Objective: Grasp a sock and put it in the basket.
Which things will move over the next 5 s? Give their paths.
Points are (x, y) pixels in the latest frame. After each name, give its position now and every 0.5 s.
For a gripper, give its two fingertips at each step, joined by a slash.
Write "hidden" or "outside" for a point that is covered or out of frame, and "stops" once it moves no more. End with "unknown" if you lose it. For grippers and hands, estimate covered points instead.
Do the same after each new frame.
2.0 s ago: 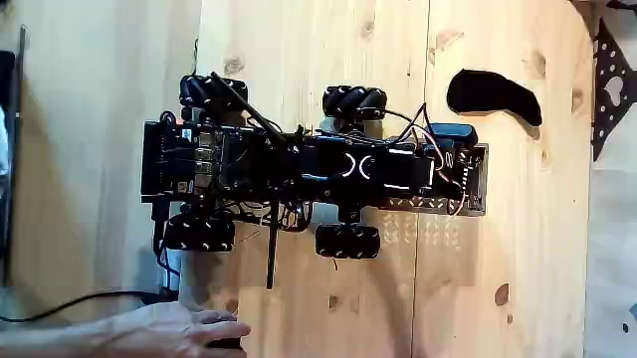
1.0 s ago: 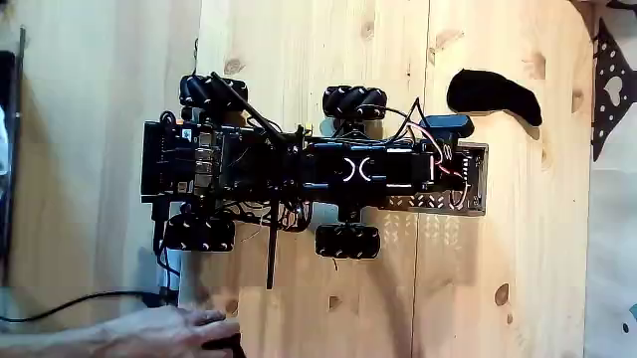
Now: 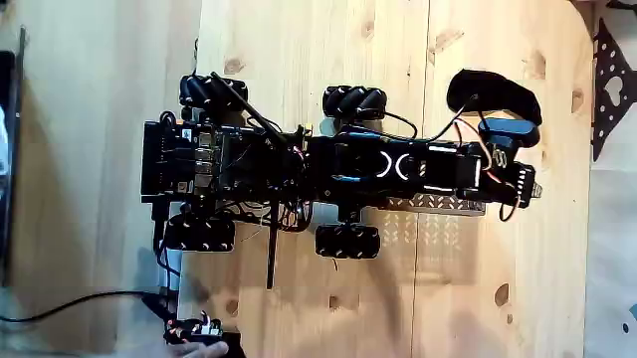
gripper: (532, 188)/(544, 191) (533, 187)/(547, 190) (547, 143)/(563, 141) (556, 96)/(583, 90) (549, 98)/(589, 83) (536, 111)/(565, 93) (556, 107)/(581, 90) (531, 109)/(551, 90) (509, 121)/(522, 100) (487, 124)/(495, 101) (496, 105)/(513, 88)

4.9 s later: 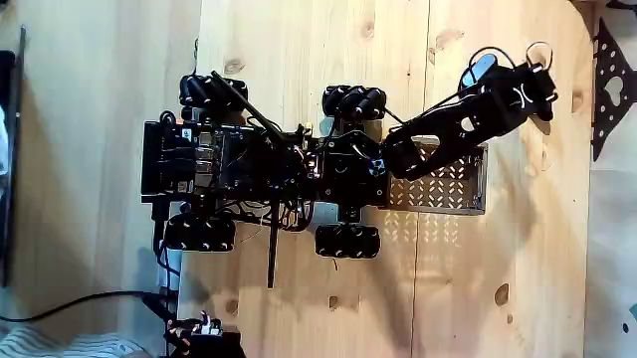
black sock: (506, 92) (507, 92) (511, 88) (534, 81) (558, 73) (563, 118) (564, 177) (565, 217) (553, 219) (540, 224) (522, 253)
gripper: (498, 104)/(515, 86) (499, 104)/(516, 87) (492, 90)/(517, 62) (490, 91)/(495, 85) (548, 55)/(548, 54) (624, 67)/(625, 66) (603, 144)/(604, 144) (568, 184)/(569, 184) (556, 214)/(557, 214) (557, 193)/(558, 193) (537, 230)/(537, 231)

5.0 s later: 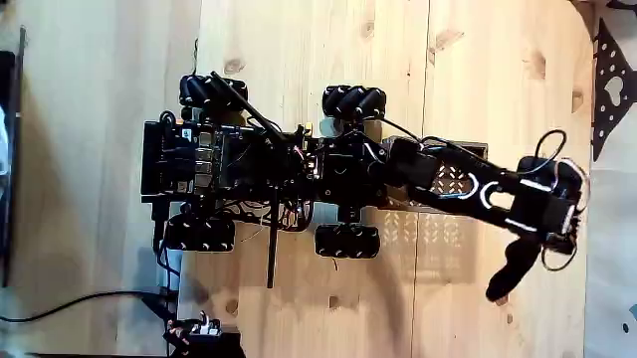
black sock: (522, 253) (508, 237) (480, 227) (465, 225) (458, 223) (467, 216) (471, 194) (449, 186) stops
gripper: (537, 230)/(537, 231) (528, 214)/(529, 214) (496, 207)/(497, 207) (473, 209)/(474, 209) (474, 201)/(474, 201) (480, 190)/(481, 190) (484, 184)/(496, 182) (496, 192)/(523, 193) (518, 164)/(519, 164) (487, 185)/(488, 185) (468, 191)/(468, 191)

